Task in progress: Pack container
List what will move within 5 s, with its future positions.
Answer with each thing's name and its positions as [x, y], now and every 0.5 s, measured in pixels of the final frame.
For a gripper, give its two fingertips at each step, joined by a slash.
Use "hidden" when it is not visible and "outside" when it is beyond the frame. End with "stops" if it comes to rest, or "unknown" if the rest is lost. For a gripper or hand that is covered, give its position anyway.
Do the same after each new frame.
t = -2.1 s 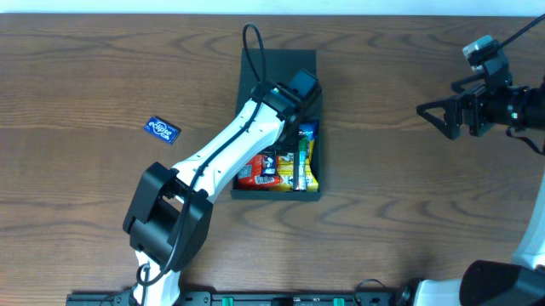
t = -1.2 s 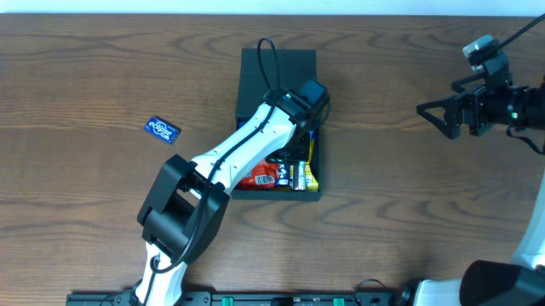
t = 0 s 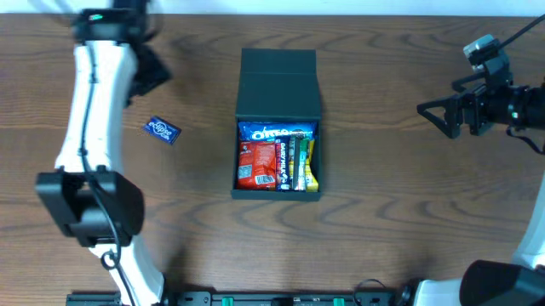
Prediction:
blue Eclipse gum pack: [162, 130] [162, 130] [162, 130] [162, 130] [162, 130] [162, 130] [162, 130] [162, 126] [174, 109] [245, 124] [259, 153]
robot's left gripper: [127, 101]/[150, 84] [146, 139]/[164, 121] [157, 134]/[171, 115] [162, 141]/[176, 122] [160, 139]/[174, 121] [158, 139]/[172, 122] [159, 140]/[172, 125] [161, 139]/[170, 130] [162, 98]/[174, 90] [244, 127]/[259, 127] [254, 154]/[268, 156]
robot's right gripper: [418, 107]/[450, 86] [405, 113]/[434, 90] [395, 115]/[423, 90] stops

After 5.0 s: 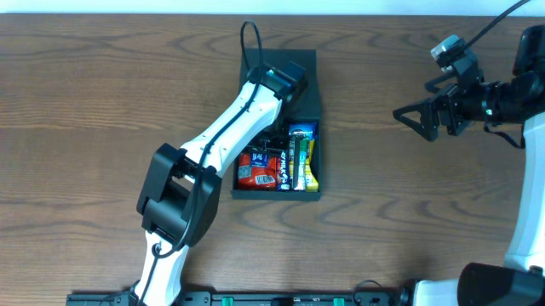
blue Eclipse gum pack: [259, 153] [258, 153] [257, 153] [250, 155] [247, 156] stops
dark green hinged box lid: [278, 83] [278, 83] [278, 83] [278, 83] [278, 83] [278, 83] [278, 83] [279, 83] [280, 82] [280, 59] [280, 77]
robot's left gripper: [254, 154]/[268, 156] [256, 163]/[271, 166] [253, 163]/[276, 168] [252, 113]/[277, 117] [218, 86]/[219, 86] [231, 84]/[232, 84] [229, 88]/[230, 87] [238, 93]/[238, 93] [244, 86]/[244, 85] [249, 48]/[250, 48] [252, 51]/[252, 51]
robot's right gripper: [395, 113]/[424, 88] [395, 113]/[424, 88] [395, 113]/[424, 87] [398, 94]/[427, 71] [389, 89]/[393, 92] [350, 82]/[350, 82] [331, 102]/[331, 102] [317, 103]/[317, 103] [310, 97]/[310, 97] [316, 69]/[316, 69] [325, 78]/[325, 78]

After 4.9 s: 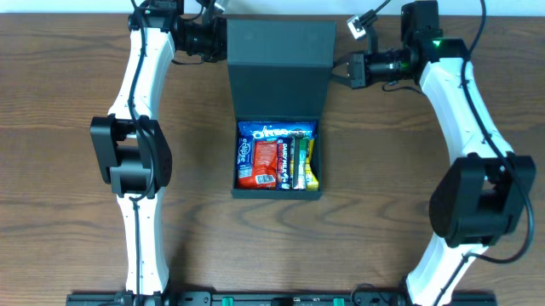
dark green hinged box lid: [280, 66] [279, 119] [278, 156] stops
robot's left gripper: [252, 47]/[253, 47] [249, 69]/[250, 69] [233, 66]/[234, 66] [210, 12]/[211, 12] outside [203, 97]/[204, 98] [159, 146]/[169, 151] [146, 157]/[202, 186] [113, 179]/[172, 193] [127, 184]/[177, 188] [139, 187]/[184, 189]
robot's right gripper: [323, 73]/[323, 73] [323, 97]/[323, 97] [334, 85]/[334, 85] [365, 14]/[365, 14] outside [453, 122]/[453, 122] [497, 239]/[532, 226] [397, 215]/[456, 182] [380, 279]/[427, 255] stops

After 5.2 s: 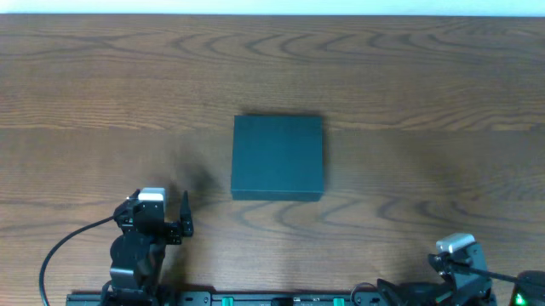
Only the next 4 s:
robot's left gripper: [141, 191]/[185, 193] [145, 210]/[187, 212] stops
robot's right gripper: [380, 281]/[427, 258] [380, 281]/[427, 258] [388, 232]/[441, 205] [367, 220]/[408, 192] [359, 229]/[396, 205] stops

